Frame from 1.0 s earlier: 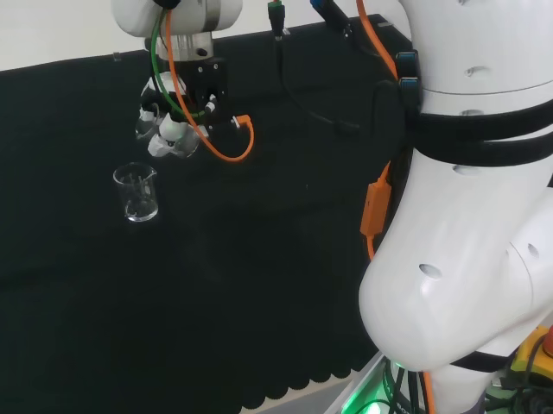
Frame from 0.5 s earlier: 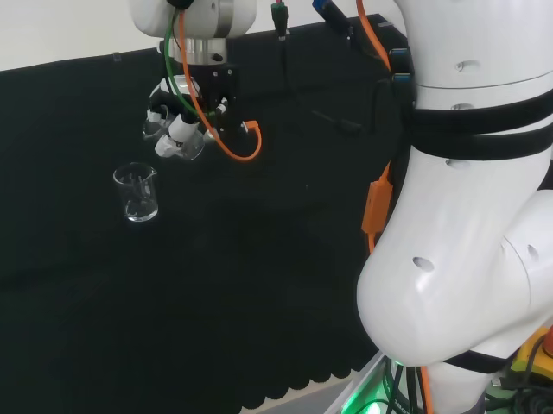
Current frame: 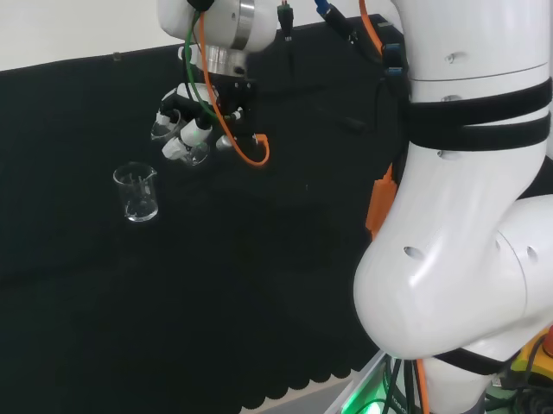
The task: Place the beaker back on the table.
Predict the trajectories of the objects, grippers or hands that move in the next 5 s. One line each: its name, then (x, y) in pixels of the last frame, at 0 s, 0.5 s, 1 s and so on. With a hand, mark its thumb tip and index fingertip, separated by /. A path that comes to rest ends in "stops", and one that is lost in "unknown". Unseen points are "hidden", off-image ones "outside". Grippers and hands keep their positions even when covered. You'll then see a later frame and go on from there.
clear glass beaker: (181, 139) (186, 141) (187, 145) (184, 148) (188, 154) (187, 154) (187, 155) (188, 158) (184, 154) (183, 157) (185, 160)
five-fingered robot hand: (168, 152)/(162, 122) (173, 154)/(170, 125) (174, 157)/(174, 129) (170, 160)/(172, 131) (175, 164)/(177, 136) (174, 163)/(177, 136) (173, 163)/(177, 135) (176, 165)/(179, 137) (177, 165)/(173, 131) (176, 166)/(172, 129) (181, 161)/(176, 120)

